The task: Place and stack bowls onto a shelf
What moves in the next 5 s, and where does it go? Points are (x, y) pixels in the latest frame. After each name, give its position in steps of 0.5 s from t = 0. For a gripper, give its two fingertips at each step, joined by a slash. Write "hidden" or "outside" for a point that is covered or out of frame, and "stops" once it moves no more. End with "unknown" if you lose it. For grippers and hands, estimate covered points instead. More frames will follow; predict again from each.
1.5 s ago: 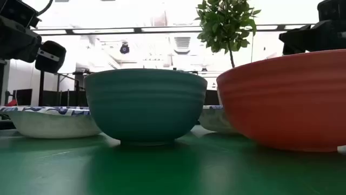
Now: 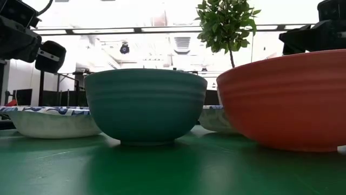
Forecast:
robot's left gripper: (32, 42)/(32, 42) (32, 42)/(32, 42) (32, 42)/(32, 42) outside outside outside outside outside outside outside outside
robot's right gripper: (278, 48)/(277, 48) (278, 48)/(277, 48) (278, 48)/(277, 48) (276, 44)/(276, 45) (259, 13)/(258, 13) (212, 13)/(212, 13) (172, 33)/(172, 33) (150, 48)/(150, 48) (142, 82)/(142, 82) (137, 80)/(137, 80) (122, 70)/(122, 70)

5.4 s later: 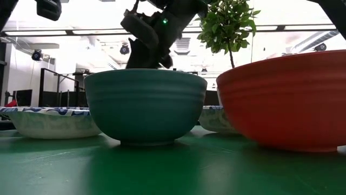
robot's right gripper: (126, 77)/(132, 80) (131, 106)/(139, 107) (134, 118)/(141, 118) (137, 107)/(137, 107) (117, 63)/(117, 64) (105, 36)/(106, 36) (111, 66)/(111, 66) (112, 81)/(114, 81) (110, 83)/(119, 83) (139, 83)/(140, 83) (144, 96)/(144, 96)

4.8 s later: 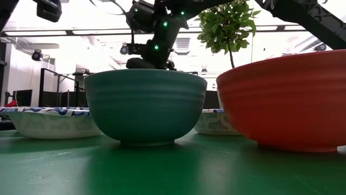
robot's left gripper: outside outside outside outside outside outside (113, 1)/(113, 1) (127, 78)/(127, 78) (116, 100)/(116, 100) (129, 68)/(129, 68) (139, 101)/(139, 101)
robot's right gripper: (144, 92)/(144, 92) (139, 94)/(139, 94) (132, 88)/(132, 88) (122, 87)/(122, 87) (125, 52)/(125, 52) (159, 33)/(159, 33) (201, 25)/(201, 25) (205, 26)/(205, 26) (209, 37)/(209, 37) (211, 40)/(211, 40) (211, 41)/(211, 41)

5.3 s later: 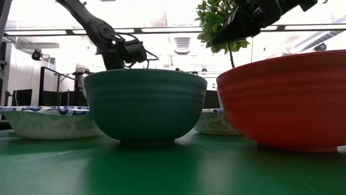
blue-patterned paper bowl: (107, 95) (81, 101) (76, 104) (90, 103) (91, 103) (91, 103) (88, 103) (86, 103) (89, 104) stops
robot's left gripper: (127, 109)/(127, 109) (120, 86)/(120, 86) (97, 91)/(97, 91) (106, 100)/(106, 100) (115, 90)/(115, 90) (123, 96)/(123, 96) (116, 101)/(116, 101) (112, 99)/(112, 99) (81, 104)/(81, 104) (86, 104)/(86, 104) (111, 35)/(111, 35)
robot's right gripper: (211, 43)/(211, 43) (210, 43)/(210, 43) (210, 43)/(210, 43) (210, 43)/(210, 43) (210, 43)/(210, 43) (210, 43)/(210, 43) (211, 44)/(211, 44) (211, 44)/(211, 44) (212, 45)/(212, 45) (211, 44)/(211, 44) (200, 13)/(200, 14)

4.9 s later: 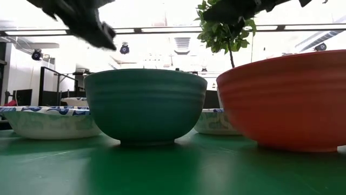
teal bowl: (145, 106) (145, 106) (145, 106) (145, 106) (145, 102) (141, 68) (132, 56) (124, 62) (133, 83) (140, 93) (146, 97)
robot's left gripper: (113, 48)/(113, 48) (78, 9)/(78, 9) (73, 8)/(73, 8) (68, 20)/(68, 20) (71, 21)/(71, 21) (73, 22)/(73, 22) (74, 16)/(74, 16) (73, 9)/(73, 9) stops
robot's right gripper: (201, 17)/(201, 17) outside (151, 21)/(151, 21) (135, 48)/(136, 50) (140, 97)/(142, 99) (145, 100)/(145, 101) (136, 50)/(136, 50) (136, 57)/(136, 57) (143, 75)/(143, 75) (146, 77)/(147, 77) (147, 78)/(149, 77)

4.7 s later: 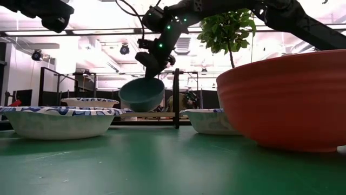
teal bowl: (142, 95) (148, 98) (153, 100) stops
robot's left gripper: (72, 11)/(72, 11) (72, 11)/(72, 11) (74, 13)/(74, 13) (88, 1)/(88, 1) (124, 34)/(124, 34) (154, 65)/(154, 65) (140, 86)/(140, 86) (137, 74)/(137, 74) (131, 94)/(131, 94) (142, 81)/(142, 81) (148, 87)/(148, 87)
robot's right gripper: (146, 78)/(148, 77) (146, 76)/(149, 75) (153, 62)/(154, 62) (169, 58)/(169, 58) (181, 47)/(181, 48) (204, 36)/(204, 37) (208, 43)/(208, 43) stops

